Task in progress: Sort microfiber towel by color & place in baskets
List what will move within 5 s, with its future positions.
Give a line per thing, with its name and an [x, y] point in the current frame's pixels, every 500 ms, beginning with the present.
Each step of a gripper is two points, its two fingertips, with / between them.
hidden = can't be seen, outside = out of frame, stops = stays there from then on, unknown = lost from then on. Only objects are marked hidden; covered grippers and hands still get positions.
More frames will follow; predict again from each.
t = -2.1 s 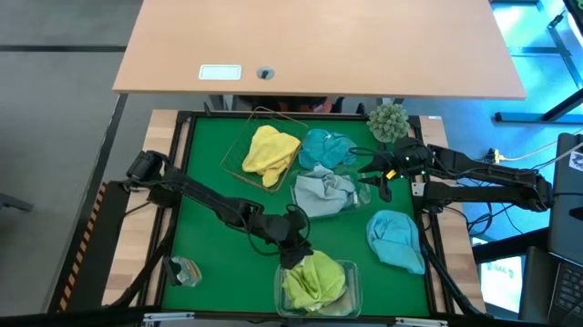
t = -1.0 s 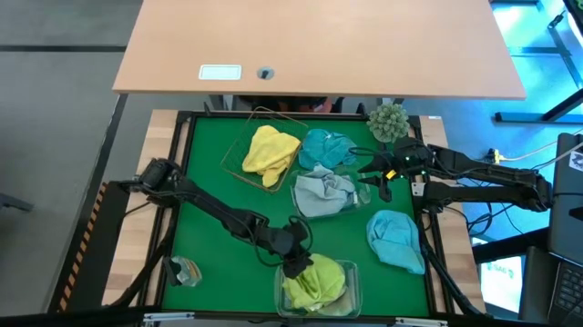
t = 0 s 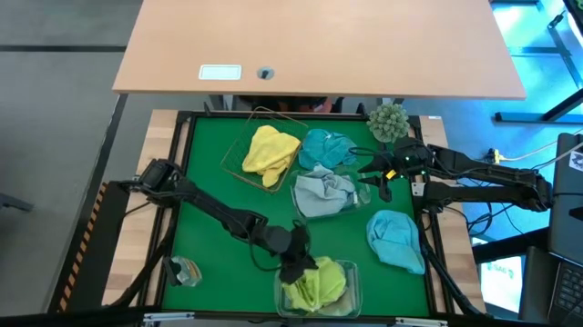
robot's left gripper: [316, 267]/[317, 269] [299, 281]/[299, 281] [299, 278]/[298, 281] [308, 276]/[307, 284] [306, 280]/[305, 289] [306, 279]/[304, 287] [301, 283]/[298, 291] [323, 242]/[321, 249] [326, 226]/[326, 233] stops
robot's right gripper: [358, 181]/[358, 173] [358, 181]/[358, 173] [358, 181]/[358, 173] [358, 181]/[358, 173] [358, 181]/[358, 173] [358, 181]/[358, 173] [358, 181]/[358, 173] [366, 195]/[364, 188] [383, 216]/[383, 210] [391, 236]/[391, 229] [390, 243]/[390, 235]

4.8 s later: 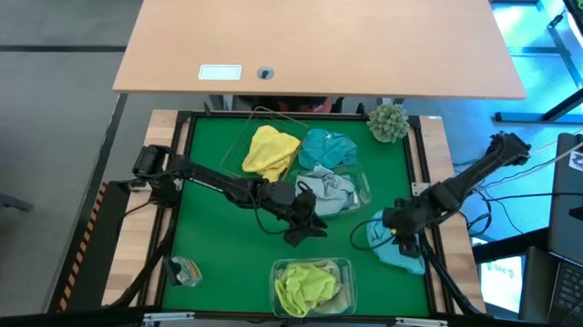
light blue towel: [395, 241] [395, 241] [395, 241] [395, 241] [392, 243] [383, 242] [361, 223] [342, 180] [330, 176] [331, 186] [334, 193]
robot's left gripper: [326, 228]/[326, 236] [326, 228]/[326, 236] [326, 228]/[326, 236] [327, 228]/[326, 236] [321, 225]/[320, 233] [304, 208]/[302, 217] [298, 200]/[296, 210] stops
robot's right gripper: [392, 243]/[392, 235] [387, 242]/[388, 233] [383, 244]/[383, 236] [384, 244]/[383, 238] [383, 241]/[383, 241] [382, 241]/[382, 241] [375, 221]/[375, 221] [355, 172]/[355, 171] [342, 166]/[342, 166] [333, 192]/[333, 192] [338, 202]/[338, 201]

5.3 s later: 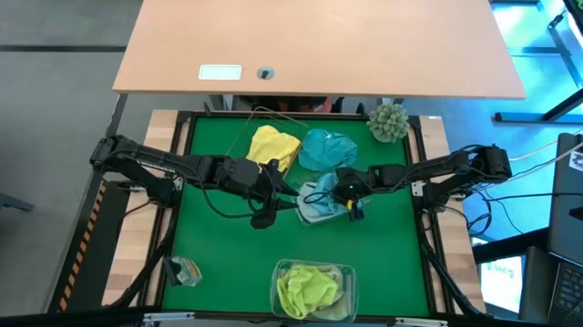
teal towel: [326, 149] [326, 149] [326, 149] [326, 149] [326, 149] [326, 149] [326, 149] [326, 149] [325, 149] [325, 147] [328, 134]
robot's left gripper: [298, 196]/[298, 206] [298, 196]/[298, 206] [294, 196]/[292, 206] [287, 204]/[284, 214] stops
robot's right gripper: [333, 201]/[333, 200] [334, 203]/[333, 198] [340, 200]/[337, 191] [340, 191]/[338, 181] [332, 141]/[332, 131] [330, 133]/[332, 124] [346, 149]/[347, 141] [351, 152]/[351, 145] [350, 155]/[350, 147] [350, 147]/[350, 146] [343, 126]/[343, 126]

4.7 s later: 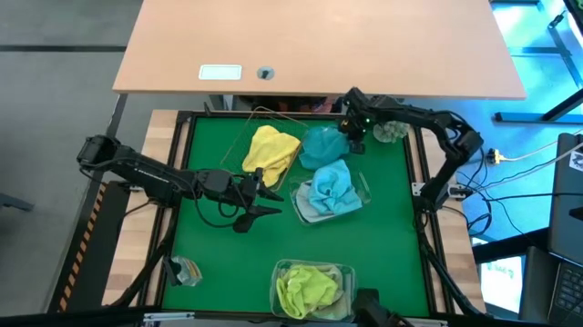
teal towel: [324, 146] [330, 126] [331, 145] [333, 163] [335, 179] [338, 191] [333, 193] stops
robot's right gripper: [348, 140]/[348, 140] [340, 122]/[340, 122] [338, 152]/[338, 152] [340, 163]/[340, 163] [356, 187]/[356, 186] [358, 200]/[358, 199] [339, 194]/[339, 193] [330, 188]/[330, 187] [337, 198]/[337, 197] [333, 194]/[333, 193] [333, 194]/[332, 188]

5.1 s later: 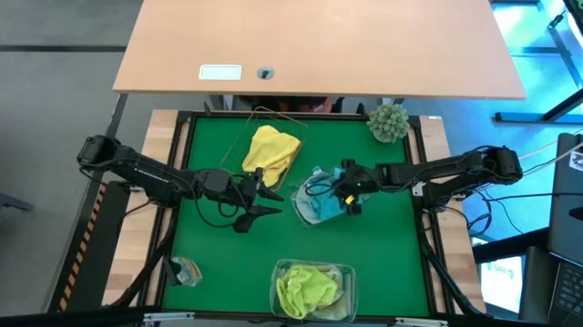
robot's left gripper: [284, 202]/[281, 211] [280, 198]/[278, 208] [263, 173]/[262, 184] [251, 163]/[251, 173] [242, 166]/[242, 176] [235, 167]/[235, 176] [234, 170]/[234, 179] stops
robot's right gripper: [333, 194]/[332, 186] [342, 190]/[341, 180] [356, 180]/[355, 170] [373, 173]/[373, 162] [368, 176]/[368, 166] [376, 177]/[377, 168] [375, 178]/[376, 170] [368, 185]/[368, 176] [367, 192]/[366, 184] stops

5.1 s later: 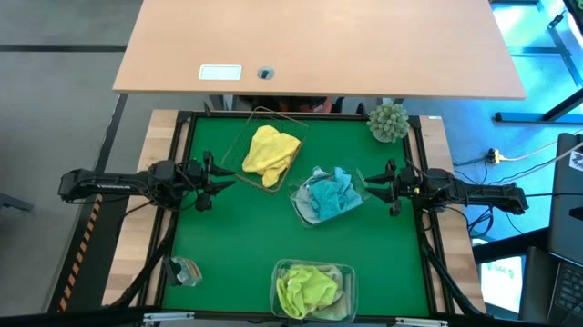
robot's left gripper: [236, 174]/[235, 182] [236, 178]/[235, 179] [236, 180]/[236, 180] [236, 178]/[236, 179] [235, 178]/[235, 178] [230, 174]/[230, 174] [226, 172]/[226, 172] [226, 175]/[226, 175] stops

